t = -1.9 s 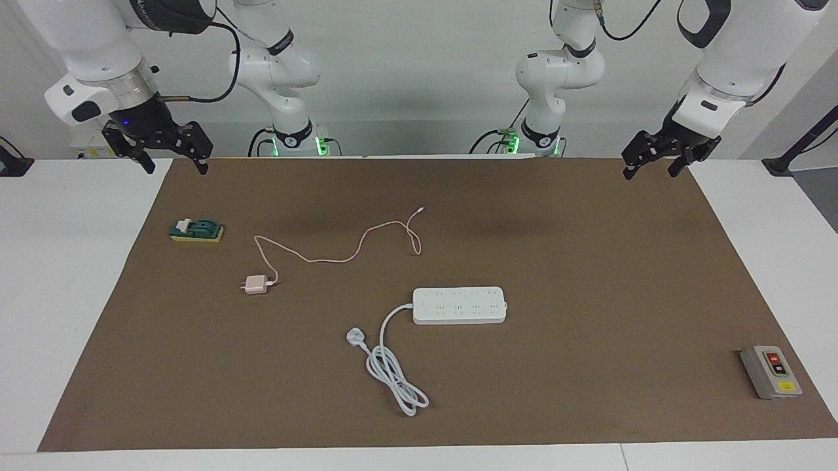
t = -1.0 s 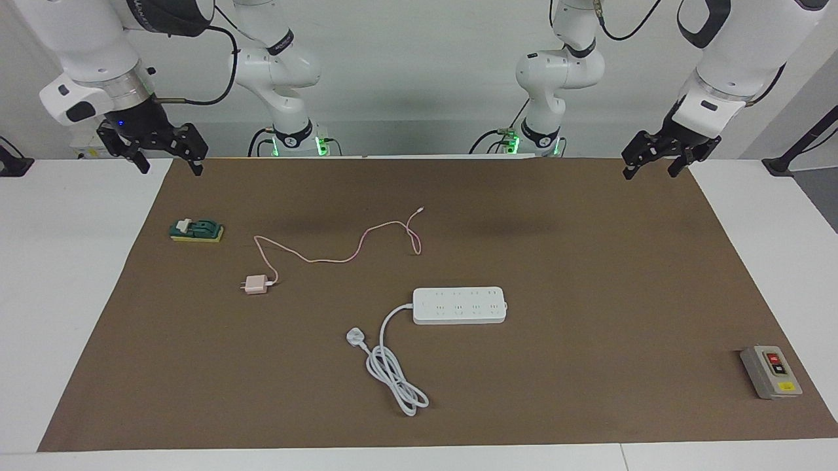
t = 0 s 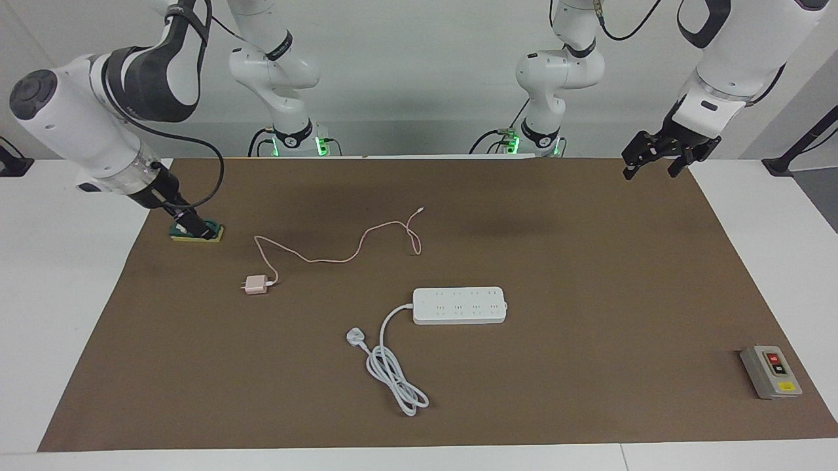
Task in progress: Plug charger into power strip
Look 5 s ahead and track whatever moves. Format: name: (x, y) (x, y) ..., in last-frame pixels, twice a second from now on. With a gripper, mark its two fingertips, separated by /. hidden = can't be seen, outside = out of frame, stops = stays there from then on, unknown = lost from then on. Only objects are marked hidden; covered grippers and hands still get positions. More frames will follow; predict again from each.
pink charger with cable: (255, 284) (255, 284) (255, 284) (255, 284) (255, 284) (255, 284) (256, 284) (259, 282) (264, 278) (279, 267) (310, 251)
robot's left gripper: (630, 175)/(671, 172) (630, 175)/(671, 172) (630, 175)/(671, 172) (630, 175)/(671, 172) (630, 175)/(671, 172) (630, 175)/(671, 172) (633, 174)/(675, 171) (622, 174)/(658, 176) (576, 189)/(601, 202) (545, 204)/(557, 224) (517, 199)/(522, 225)
robot's right gripper: (189, 212)/(210, 235) (208, 243)/(218, 271) (220, 258)/(222, 289) (236, 263)/(234, 295) (250, 264)/(248, 295) (251, 266)/(249, 296) (253, 269)/(252, 295) (256, 277)/(255, 292) (263, 275)/(263, 290) (273, 263)/(273, 279) (304, 248)/(305, 265)

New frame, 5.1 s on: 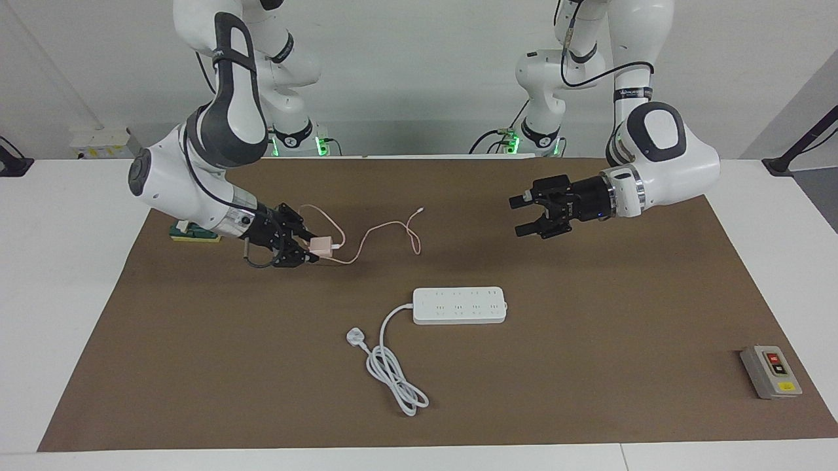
pink charger with cable: (321, 246) (362, 232) (408, 218) (430, 213) (436, 228) (455, 237) stops
robot's left gripper: (515, 204)/(519, 230) (498, 205)/(500, 234) (485, 230)/(480, 255) (480, 228)/(475, 252) (480, 229)/(475, 252) (476, 227)/(471, 250) (473, 228)/(468, 251) (467, 228)/(464, 251) (463, 227)/(460, 250) stops
robot's right gripper: (315, 242)/(316, 259) (357, 226)/(357, 245) (400, 214)/(401, 232) (422, 207)/(424, 225) (426, 222)/(428, 240) (446, 230)/(450, 248) stops

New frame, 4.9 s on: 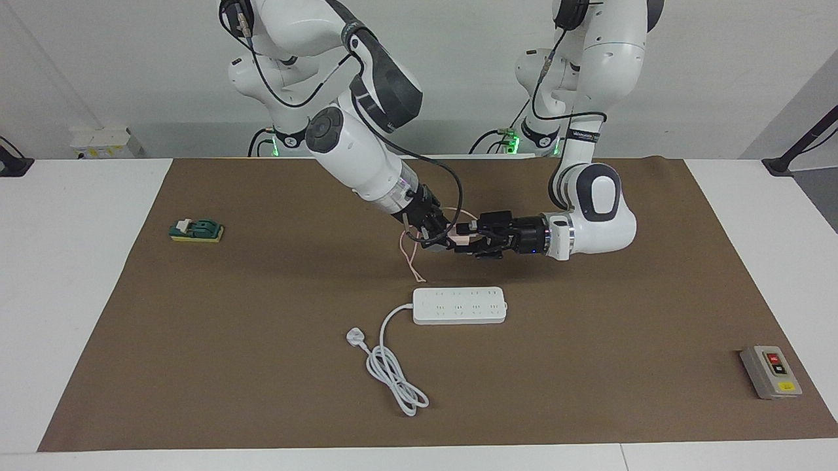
pink charger with cable: (460, 234) (458, 235) (455, 234) (462, 239) (492, 243) (538, 233) (589, 218) (622, 218) (627, 215) (630, 228) (614, 228)
robot's left gripper: (460, 230)/(458, 248) (455, 235)/(454, 242) (453, 233)/(451, 241) (457, 236)/(456, 244) (486, 248)/(487, 256) (535, 238)/(543, 244) (587, 217)/(600, 219) (612, 218)/(625, 219) (618, 218)/(631, 217) (627, 234)/(637, 230) (623, 237)/(627, 229)
robot's right gripper: (448, 228)/(452, 246) (447, 229)/(450, 247) (443, 221)/(449, 252) (430, 225)/(434, 261) (388, 228)/(385, 265) (331, 228)/(331, 263) (264, 218)/(287, 239) (202, 211)/(246, 214) (173, 177)/(222, 175) (164, 162)/(213, 161) (164, 157)/(213, 156)

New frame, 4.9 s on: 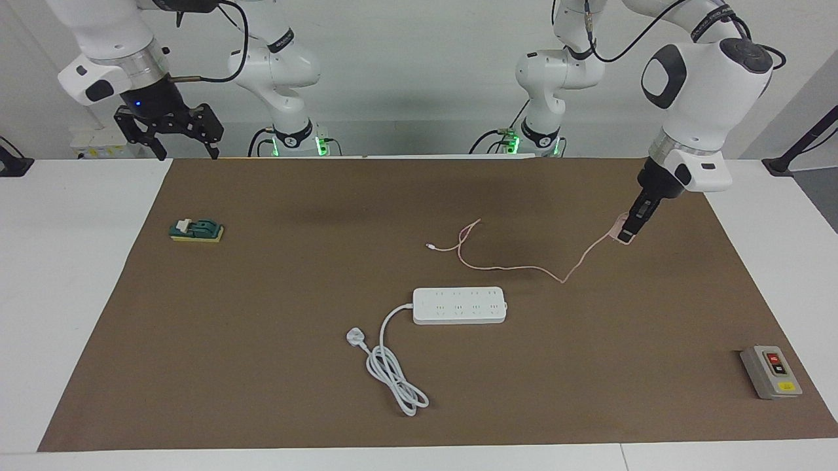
pink charger with cable: (621, 229) (569, 221) (525, 236) (513, 265) (501, 283) (494, 286) stops
robot's left gripper: (625, 238)/(629, 230) (575, 230)/(574, 219) (525, 245)/(521, 234) (521, 274)/(517, 263) (503, 293)/(501, 282) stops

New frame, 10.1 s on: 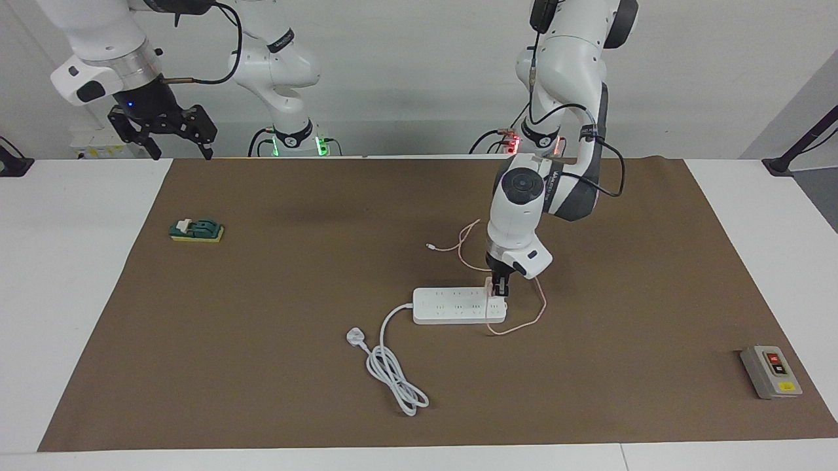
robot's left gripper: (497, 295)/(496, 284) (496, 295)/(495, 285) (496, 295)/(495, 285) (496, 296)/(495, 285) (497, 301)/(494, 276) (500, 299)/(502, 273) (508, 286)/(510, 259) (539, 267)/(545, 240) (582, 251)/(600, 228) (626, 225)/(658, 209) (645, 197)/(683, 186)

